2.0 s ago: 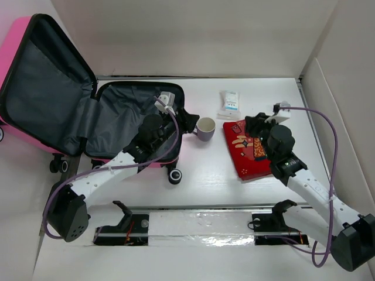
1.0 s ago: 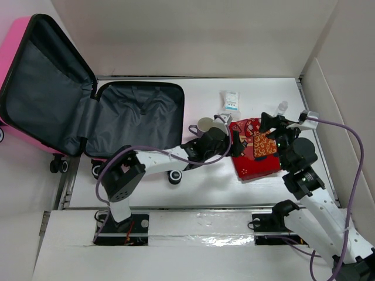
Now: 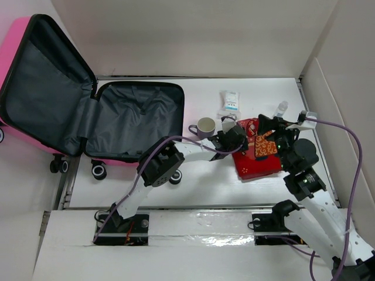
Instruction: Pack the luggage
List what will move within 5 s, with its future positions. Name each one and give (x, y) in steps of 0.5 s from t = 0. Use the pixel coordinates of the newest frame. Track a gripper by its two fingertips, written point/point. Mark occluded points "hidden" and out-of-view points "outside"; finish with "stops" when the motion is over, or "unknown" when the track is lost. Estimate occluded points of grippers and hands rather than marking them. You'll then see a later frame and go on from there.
red patterned folded cloth: (255, 149) (254, 143) (249, 130) (203, 86) (165, 102) (149, 119) (144, 123) stops
white plastic packet: (230, 105) (230, 105) (230, 105) (230, 105) (230, 105) (230, 105) (230, 105) (230, 105) (230, 105) (231, 105) (219, 98)
robot's left gripper: (234, 146)/(245, 145) (241, 144)/(242, 144) (251, 121)/(253, 122) (186, 69)/(188, 69) (150, 93)/(151, 93) (130, 119)/(133, 116) (114, 129)/(123, 117) (127, 117)/(130, 115) (137, 127)/(145, 128) stops
robot's right gripper: (260, 114)/(274, 116) (263, 114)/(277, 115) (266, 114)/(280, 117) (267, 114)/(281, 117) (267, 114)/(281, 117) (263, 114)/(278, 116) (255, 116)/(255, 116) (239, 117)/(249, 117) (225, 93)/(242, 96) (225, 105)/(236, 106) (210, 91)/(221, 91)

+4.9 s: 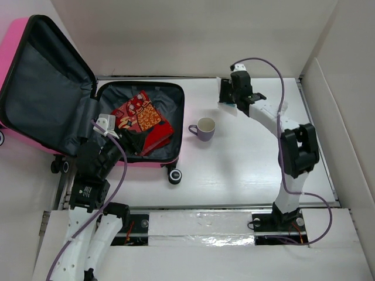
white plastic packet: (227, 97) (163, 110) (129, 118) stops
small clear bottle: (280, 111) (280, 111) (280, 111) (280, 111) (277, 111) (238, 100) (170, 95) (168, 104) (168, 111) stops
robot's left gripper: (137, 129)/(146, 130) (129, 129)/(138, 129) (130, 129)/(139, 130) stops
robot's right gripper: (219, 96)/(229, 96) (141, 115)/(154, 110) (262, 91)/(270, 96) (284, 98)/(298, 108) (277, 105)/(286, 109) (251, 86)/(259, 89) (165, 89)/(172, 87) (154, 100)/(162, 98) (160, 107)/(172, 103) (185, 96)/(185, 96) (208, 123)/(220, 121)

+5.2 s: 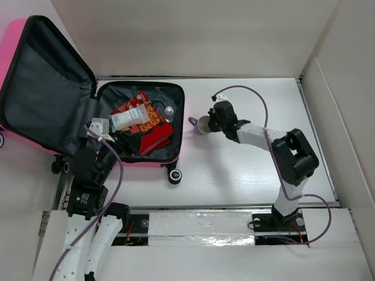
purple mug: (202, 125) (187, 109) (146, 123) (145, 135) (142, 140) (139, 147) stops
robot's left gripper: (132, 129)/(141, 130) (132, 129)/(141, 130) (131, 129)/(140, 130) (129, 129)/(139, 129) (125, 127)/(133, 126) (107, 124)/(110, 121) (53, 154)/(62, 138) (45, 147)/(53, 134) (37, 146)/(40, 140) (35, 145)/(39, 136) (53, 131)/(53, 131)
robot's right gripper: (211, 124)/(212, 124) (193, 105)/(195, 104) (150, 120)/(151, 119) (144, 132)/(152, 126) (166, 109)/(166, 108) (210, 130)/(210, 130) (215, 132)/(217, 131) (208, 138)/(210, 137) (209, 137)/(210, 135) (211, 135)/(213, 134) (216, 132)/(217, 131)

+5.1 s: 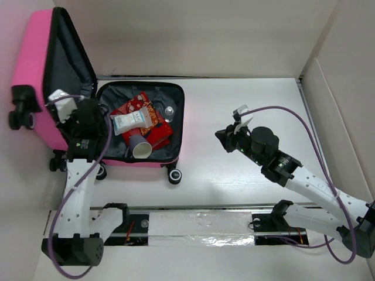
pink wheeled suitcase: (95, 100) (121, 108) (124, 112) (133, 118) (133, 118) (133, 118) (133, 118) (141, 119) (149, 120) stops
robot's left gripper: (63, 127)/(63, 127) (121, 131)/(131, 131) (157, 136)/(168, 141) (169, 122)/(179, 131) (96, 80)/(96, 80) (70, 99)/(71, 99) (72, 107)/(73, 107) (99, 99)/(99, 99) (137, 113)/(144, 110) (127, 112)/(140, 108) (120, 112)/(134, 107)
robot's right gripper: (216, 132)/(217, 131) (215, 132)/(217, 131) (214, 133)/(218, 131) (217, 131)/(217, 131) (216, 132)/(216, 132) (213, 135)/(213, 135) (217, 131)/(217, 131) (234, 122)/(237, 121) (199, 152)/(214, 138) (182, 161)/(197, 150) (175, 156)/(187, 147)

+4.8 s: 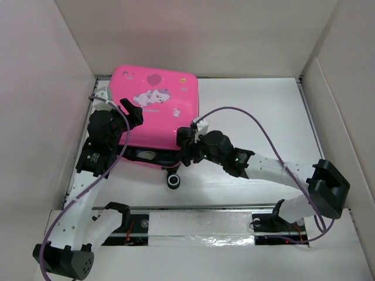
pink wheeled suitcase: (151, 121) (148, 122) (147, 124) (146, 125) (146, 126) (146, 125) (179, 126) (195, 130) stops
purple mug: (146, 148) (141, 151) (136, 153) (134, 154) (133, 154) (133, 154) hidden hidden hidden hidden hidden
robot's left gripper: (125, 112)/(139, 108) (116, 112)/(130, 106) (104, 109)/(118, 101) (82, 101)/(94, 90) (79, 102)/(91, 93) (90, 120)/(99, 114) (125, 136)/(135, 131) (140, 157)/(153, 152) (135, 96)/(145, 90) (132, 94)/(139, 86) (135, 114)/(141, 105)
robot's right gripper: (177, 154)/(189, 145) (167, 162)/(180, 150) (151, 167)/(157, 160) (205, 146)/(206, 145) (198, 136)/(199, 136) (190, 130)/(190, 130) (216, 102)/(217, 101) (203, 75)/(215, 73) (246, 81)/(246, 81) (260, 139)/(260, 139) (245, 134)/(246, 134)

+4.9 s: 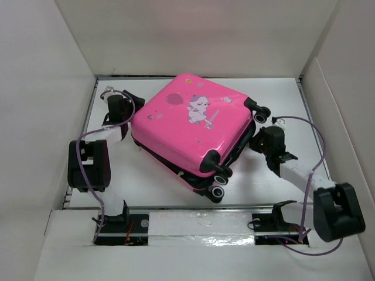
pink wheeled suitcase: (196, 133) (196, 125) (196, 124) (196, 124) (196, 124) (193, 121) (187, 118) (183, 114) (184, 113) (184, 113) (188, 112)
robot's left gripper: (137, 109)/(144, 101) (140, 124)/(147, 118) (145, 141)/(153, 136) (139, 148)/(141, 146) (150, 153)/(150, 153) (153, 151)/(153, 150) (164, 160)/(165, 160) (172, 163)/(172, 163) (162, 160)/(165, 158) (163, 161)/(167, 159) (173, 162)/(176, 161)
robot's right gripper: (248, 139)/(249, 139) (226, 97)/(228, 97) (202, 72)/(213, 70) (221, 103)/(221, 103) (228, 133)/(228, 133) (258, 135)/(260, 135) (244, 109)/(246, 109) (244, 107)/(244, 107) (217, 159)/(221, 156) (208, 162)/(215, 157) (207, 157)/(207, 157)

